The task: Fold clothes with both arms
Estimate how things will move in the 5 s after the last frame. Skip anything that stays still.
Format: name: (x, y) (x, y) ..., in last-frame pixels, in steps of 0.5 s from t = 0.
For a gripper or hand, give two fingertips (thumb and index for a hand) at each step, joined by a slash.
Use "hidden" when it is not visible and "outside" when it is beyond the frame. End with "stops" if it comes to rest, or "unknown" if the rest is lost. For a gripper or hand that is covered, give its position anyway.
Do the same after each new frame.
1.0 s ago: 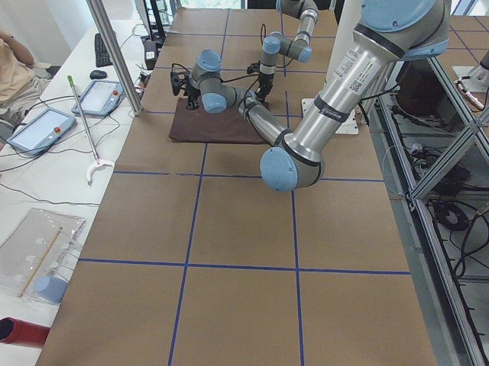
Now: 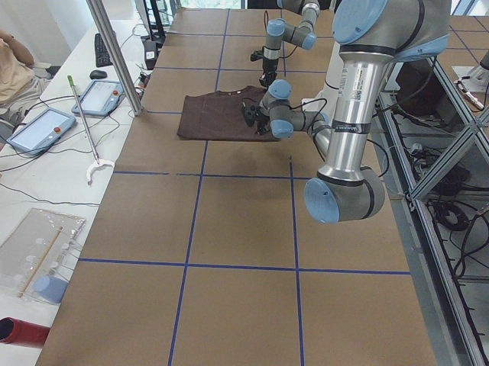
dark brown shirt: (228, 116) (228, 116) (229, 116) (231, 116) (234, 115) (233, 115) (231, 115) (228, 115) (222, 116) (217, 116) (217, 116)
robot's left gripper: (263, 138)/(258, 127) (272, 139)/(267, 130) (275, 142)/(270, 134) (276, 141)/(274, 138) (278, 137)/(278, 136) (287, 113)/(286, 113) (261, 100)/(261, 100) (229, 113)/(229, 113) (192, 131)/(191, 127) (178, 137)/(178, 121) (165, 166)/(174, 149)
robot's right gripper: (266, 94)/(266, 94) (267, 94)/(267, 94) (267, 94)/(267, 94) (266, 94)/(267, 94) (265, 93)/(266, 93) (276, 83)/(277, 82) (257, 74)/(258, 74) (224, 82)/(224, 82) (198, 92)/(199, 92) (177, 73)/(186, 69) (180, 45)/(185, 38)

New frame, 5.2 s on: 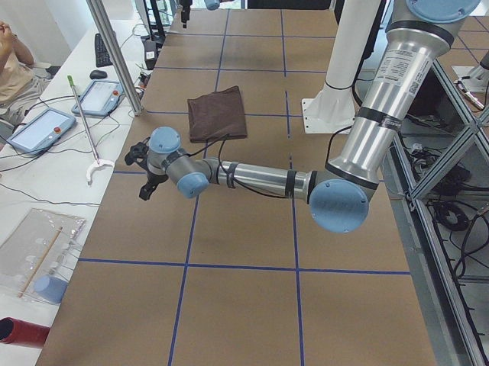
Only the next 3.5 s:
person's hand: (2, 30)/(2, 23) outside outside outside outside (51, 78)/(55, 77) stops
robot's left gripper: (148, 197)/(162, 179) (154, 224)/(166, 203) (152, 229)/(163, 206) (151, 239)/(165, 216) (161, 245)/(175, 222) (161, 241)/(176, 218) (164, 235)/(178, 213) (170, 239)/(183, 215)
robot's right gripper: (185, 30)/(188, 22) (199, 13)/(199, 6) (206, 13)/(206, 6) (209, 14)/(209, 7) (213, 15)/(212, 9) (215, 18)/(214, 12) stops

